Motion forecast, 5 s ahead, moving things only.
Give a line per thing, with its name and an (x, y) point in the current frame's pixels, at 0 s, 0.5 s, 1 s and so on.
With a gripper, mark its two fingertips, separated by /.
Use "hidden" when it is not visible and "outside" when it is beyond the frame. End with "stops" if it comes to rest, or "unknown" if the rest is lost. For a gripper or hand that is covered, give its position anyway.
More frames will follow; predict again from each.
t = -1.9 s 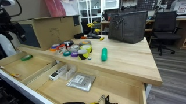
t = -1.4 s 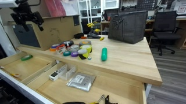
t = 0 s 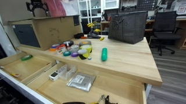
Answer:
gripper: (47, 17)/(36, 17) (42, 13)/(30, 14) (42, 12)/(31, 14) (42, 12)/(31, 14) (42, 12)/(31, 14) (43, 17)/(33, 19) (38, 23)/(30, 25) (20, 27)/(12, 29) (22, 36)/(16, 37) (30, 42)/(23, 43) (28, 47)/(20, 49)

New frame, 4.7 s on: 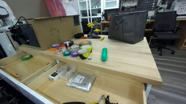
gripper: (29, 44)/(21, 45) (29, 48)/(20, 49) (27, 46)/(18, 49) (22, 44)/(12, 48) (22, 44)/(13, 48) (22, 44)/(13, 48) (22, 44)/(13, 48) (22, 44)/(13, 48) (22, 44)/(13, 48) (22, 44)/(13, 48) (22, 47)/(13, 50)

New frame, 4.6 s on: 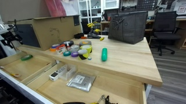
gripper: (22, 45)/(13, 48) (22, 48)/(13, 51) (24, 52)/(15, 55) (22, 55)/(14, 56) (24, 56)/(17, 57) (26, 57)/(20, 57) (26, 57)/(20, 56) (27, 57)/(22, 56) (28, 57)/(24, 56) (27, 58)/(22, 58) (25, 57)/(20, 58)

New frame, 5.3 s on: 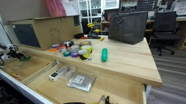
green tape roll: (25, 58) (22, 60) (15, 62) (12, 64) stops
gripper: (25, 57)/(21, 58) (25, 59)/(18, 60) (23, 61)/(16, 62) (22, 62)/(15, 64) (23, 61)/(17, 61) (20, 58)/(14, 58) (16, 60)/(9, 60) (12, 64)/(4, 64) (12, 65)/(5, 65) (17, 63)/(11, 62) (17, 63)/(11, 61)

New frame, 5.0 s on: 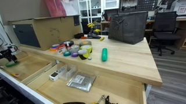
gripper: (17, 63)/(11, 61) (20, 60)/(15, 59) (20, 60)/(14, 59) (20, 60)/(15, 58) (17, 58)/(11, 57) (17, 61)/(12, 60) (15, 63)/(10, 62) (14, 65)/(9, 64) (13, 65)/(10, 64) stops

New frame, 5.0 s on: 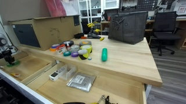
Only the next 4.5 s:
gripper: (13, 65)/(11, 65) (14, 63)/(9, 63) (15, 62)/(11, 61) (19, 63)/(16, 62) (19, 60)/(16, 59) (18, 59)/(14, 58) (17, 60)/(12, 59) (16, 60)/(12, 59) (16, 64)/(12, 63) (18, 65)/(14, 64)

